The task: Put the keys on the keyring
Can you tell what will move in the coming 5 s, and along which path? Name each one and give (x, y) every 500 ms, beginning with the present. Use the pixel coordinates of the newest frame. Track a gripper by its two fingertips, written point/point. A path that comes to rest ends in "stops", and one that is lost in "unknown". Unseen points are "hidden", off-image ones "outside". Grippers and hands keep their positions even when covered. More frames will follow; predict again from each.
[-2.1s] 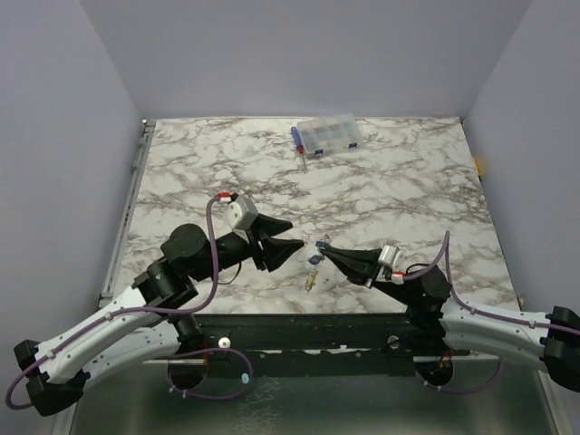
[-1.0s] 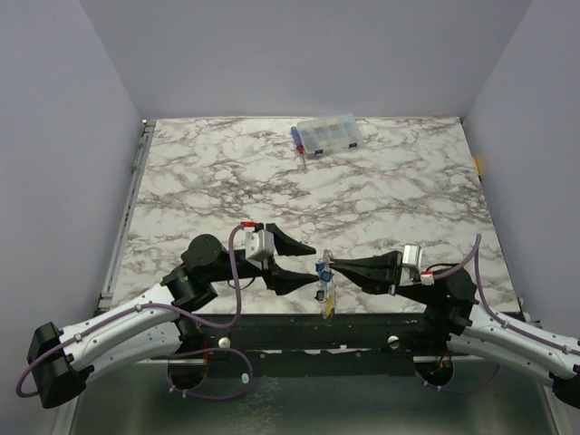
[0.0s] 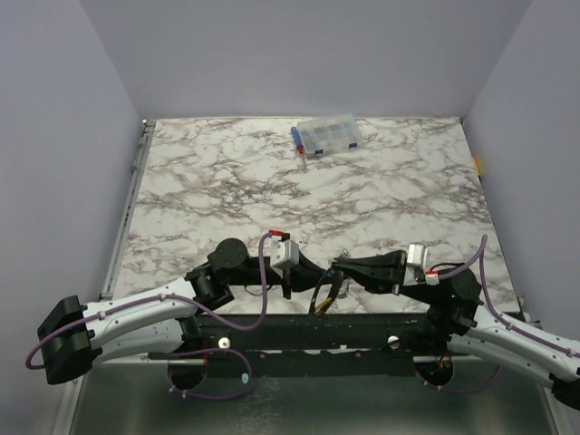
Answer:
large metal keyring with tagged keys: (329, 286) (333, 283) (336, 283) (324, 277) (309, 259) (316, 232) (315, 224) hidden (316, 235) (333, 222) (329, 222)
robot's left gripper: (334, 278)/(334, 278) (328, 271)/(328, 271) (325, 258)/(325, 259) (317, 260)/(318, 260) (321, 247)/(321, 247) (318, 217)/(318, 217) (320, 210)/(320, 210) (324, 209)/(324, 209) (327, 210)/(327, 210) (334, 204)/(334, 204) (337, 204)/(337, 204)
robot's right gripper: (333, 261)/(333, 261) (338, 263)/(338, 263) (331, 261)/(331, 261) (326, 262)/(329, 253) (333, 257)/(342, 239) (330, 258)/(342, 240) (321, 257)/(336, 239) (319, 255)/(339, 230) (321, 243)/(344, 220) (316, 234)/(342, 211) (321, 226)/(350, 202)

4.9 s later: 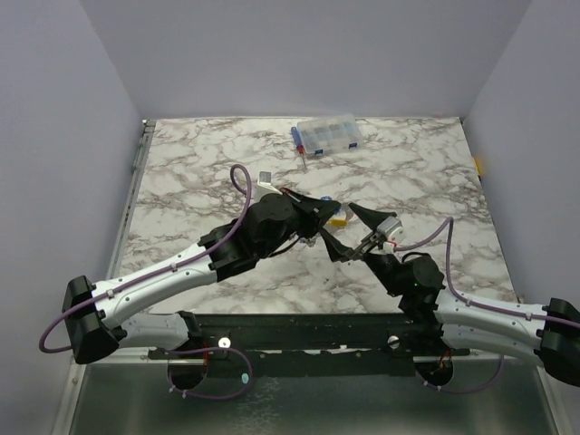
large metal keyring with tagged keys: (329, 220) (327, 229) (324, 234) (337, 226) (336, 227) (336, 236) (330, 258) (330, 264) (329, 263) (325, 259) (325, 259)
robot's left gripper: (338, 203)/(338, 203) (339, 205)/(339, 205) (341, 207)/(341, 207) (342, 205)/(342, 205) (345, 203)/(345, 203) (346, 204)/(346, 204) (349, 212)/(351, 194) (338, 192)/(349, 172) (301, 191)/(322, 185) (269, 230)/(297, 227) (272, 220)/(303, 219)
robot's right gripper: (319, 227)/(348, 203) (316, 223)/(345, 197) (316, 213)/(334, 199) (319, 205)/(340, 192) (329, 198)/(335, 194) (331, 209)/(337, 204) (323, 233)/(327, 227) (325, 250)/(328, 244) (339, 226)/(339, 226) (350, 241)/(356, 239) (340, 246)/(354, 242)

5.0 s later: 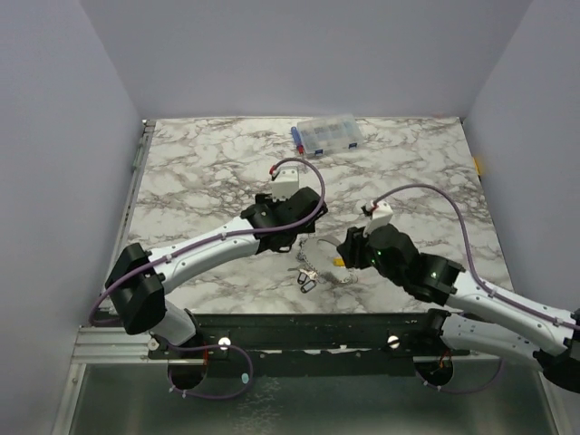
large metal keyring with tagged keys: (325, 259) (325, 259) (325, 259) (325, 259) (326, 259) (328, 256) (319, 247) (311, 249) (318, 266) (314, 273) (315, 280)
robot's left gripper: (272, 219)/(302, 218) (221, 206)/(249, 209) (217, 209)/(244, 211) (217, 209)/(243, 211) (217, 209)/(243, 210) (217, 206)/(242, 207) (224, 200)/(248, 204) (252, 211)/(270, 229) (273, 232)/(281, 255) (296, 252)/(296, 271) (302, 259)/(302, 273)
robot's right gripper: (339, 245)/(354, 241) (309, 228)/(323, 222) (308, 230)/(319, 225) (310, 237)/(316, 235) (312, 235)/(312, 235) (320, 227)/(320, 227) (319, 223)/(319, 223) (315, 239)/(315, 239) (315, 250)/(315, 250) (317, 265)/(317, 265) (320, 267)/(320, 267)

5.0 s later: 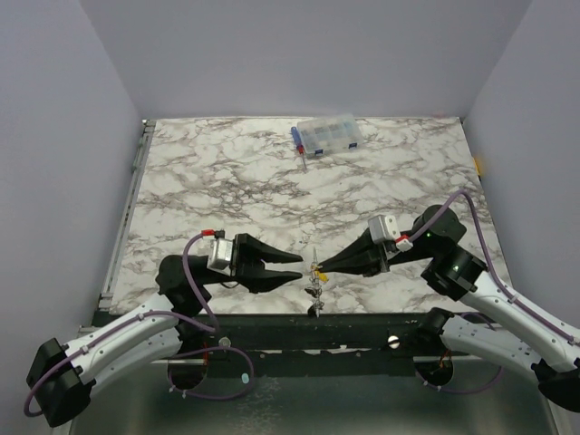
large metal keyring with tagged keys: (315, 280) (313, 276) (314, 275) (319, 274) (316, 270) (318, 269) (318, 267) (314, 274) (318, 270) (320, 271) (310, 271)
robot's left gripper: (302, 259)/(302, 273) (308, 252)/(309, 265) (310, 250)/(311, 267) (310, 246)/(311, 263) (316, 254)/(316, 254) (315, 254)/(315, 254) (312, 242)/(314, 263) (314, 249)/(315, 257) (316, 253)/(317, 258) (315, 258)/(315, 258) (312, 251)/(312, 251)
robot's right gripper: (320, 267)/(320, 267) (319, 265)/(319, 265) (319, 260)/(319, 260) (321, 257)/(321, 257) (322, 256)/(322, 256) (325, 249)/(325, 249) (323, 247)/(323, 247) (319, 257)/(319, 256) (318, 259)/(318, 259) (316, 260)/(316, 259) (321, 267)/(320, 248)

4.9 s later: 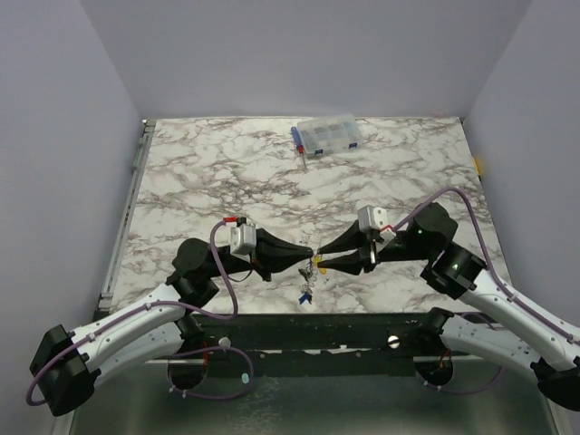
robot's left gripper: (312, 252)/(312, 252) (311, 250)/(311, 250) (312, 253)/(312, 253) (312, 254)/(312, 254) (312, 255)/(312, 255) (311, 256)/(311, 256) (307, 245)/(310, 258) (310, 248)/(312, 264) (315, 259)/(315, 263) stops
robot's right gripper: (319, 265)/(317, 252) (326, 261)/(326, 239) (323, 252)/(323, 234) (319, 259)/(319, 246) (316, 260)/(316, 254) (316, 260)/(316, 260) (323, 259)/(323, 259) (322, 263)/(322, 263) (322, 266)/(322, 266) (322, 262)/(322, 262) (320, 255)/(320, 255)

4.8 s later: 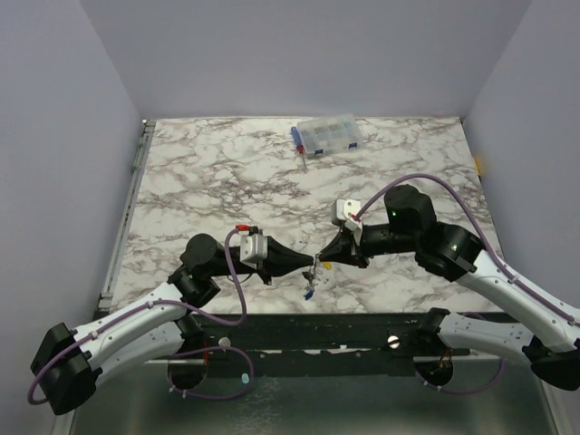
robot's left gripper: (314, 261)/(314, 261) (312, 258)/(312, 258) (305, 245)/(307, 263) (311, 255)/(311, 266) (313, 263)/(313, 270) (313, 265)/(313, 265) (311, 253)/(311, 267) (307, 254)/(308, 267) (310, 255)/(311, 268) (311, 264)/(311, 264) (309, 257)/(309, 257)
robot's right gripper: (320, 255)/(320, 255) (321, 256)/(321, 256) (320, 261)/(320, 260) (319, 267)/(319, 266) (318, 267)/(318, 267) (319, 261)/(319, 260) (316, 253)/(316, 253) (315, 262)/(315, 262) (312, 267)/(312, 267) (312, 271)/(311, 265) (319, 271)/(317, 250)

